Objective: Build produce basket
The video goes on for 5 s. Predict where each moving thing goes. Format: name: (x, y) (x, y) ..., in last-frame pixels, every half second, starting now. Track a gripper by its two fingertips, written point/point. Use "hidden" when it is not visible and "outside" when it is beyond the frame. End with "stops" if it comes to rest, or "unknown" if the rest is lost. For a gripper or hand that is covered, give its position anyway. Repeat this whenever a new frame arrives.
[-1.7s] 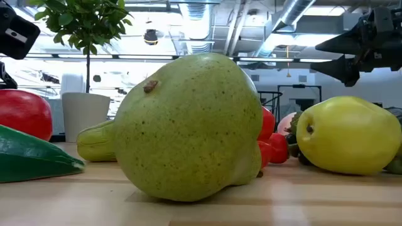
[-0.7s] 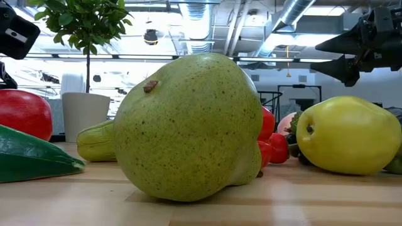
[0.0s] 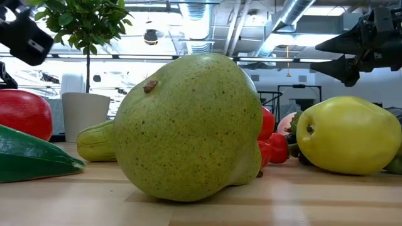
robot's left gripper: (31, 10)/outside (74, 46)/(61, 17) (82, 56)/(76, 32) (82, 57)/(78, 34) (83, 47)/(77, 22) outside outside outside outside outside outside
robot's right gripper: (315, 50)/(310, 69) (314, 46)/(311, 72) (314, 46)/(311, 73) (313, 48)/(311, 74) outside/(315, 32) (328, 8)/(330, 37) (388, 73)/outside (305, 102)/(321, 107) (296, 112)/(314, 115) (289, 129)/(307, 129) (294, 123)/(309, 124)

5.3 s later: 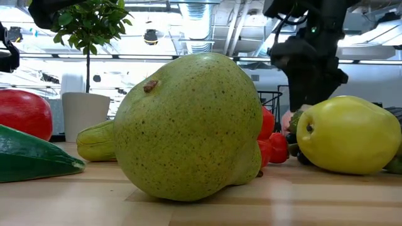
pink peach: (298, 121) (291, 75) (251, 21) (241, 58) hidden hidden hidden hidden hidden hidden hidden
robot's left gripper: outside outside outside outside (88, 0)/outside (87, 2)/outside (87, 2)/outside (88, 8)/outside stops
robot's right gripper: (294, 111)/(309, 115) (282, 53)/(294, 70) (251, 5)/(257, 28) (233, 48)/(243, 61) (232, 95)/(244, 98) (238, 120)/(249, 118) (237, 122)/(248, 120) (236, 122)/(249, 120) (238, 95)/(251, 95) (257, 0)/(262, 23) outside

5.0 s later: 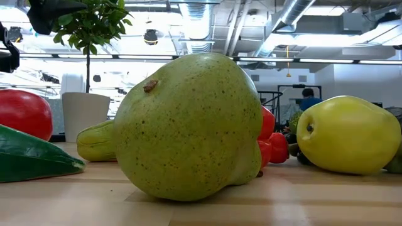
yellow apple: (349, 135) (349, 135) (349, 135) (340, 134) (339, 134) (311, 77) (281, 15) (256, 19) hidden hidden hidden
robot's right gripper: outside (373, 18)/(329, 40) (357, 65)/(317, 84) (355, 128)/(316, 129) (355, 137)/(326, 137) (351, 87)/(319, 101) outside/(271, 17) (250, 6)/(256, 18) outside outside outside

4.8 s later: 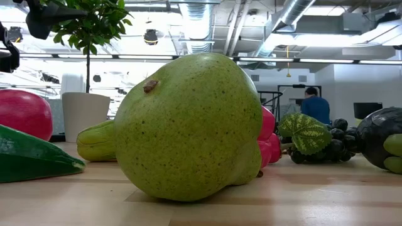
robot's right gripper: outside outside (238, 39)/(252, 46) (239, 96)/(256, 97) (241, 115)/(257, 114) (241, 115)/(257, 114) (238, 108)/(254, 108) (233, 59)/(248, 65) (282, 47)/(298, 48) (320, 77)/(341, 81) (300, 104)/(322, 102)

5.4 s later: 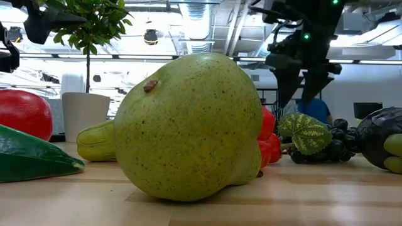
robot's right gripper: (282, 107)/(303, 104) (280, 108)/(300, 103) (281, 109)/(297, 102) (282, 102)/(297, 97) (280, 60)/(294, 70) (274, 45)/(272, 67) (214, 69)/(217, 90) (221, 99)/(223, 110) (220, 102)/(223, 113) (223, 104)/(225, 114) (223, 104)/(225, 114)

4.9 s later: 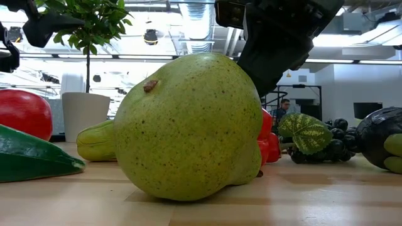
red bell pepper: (242, 136) (242, 136) hidden hidden hidden hidden hidden hidden hidden (183, 46) hidden
robot's right gripper: (223, 104)/(225, 114) (231, 130)/(229, 132) (220, 129)/(223, 132) (222, 133)/(223, 133) (232, 108)/(226, 111) (194, 64)/(184, 76) (183, 73)/(169, 83) (191, 121)/(174, 118) (196, 124)/(185, 123) (184, 81)/(179, 90) outside

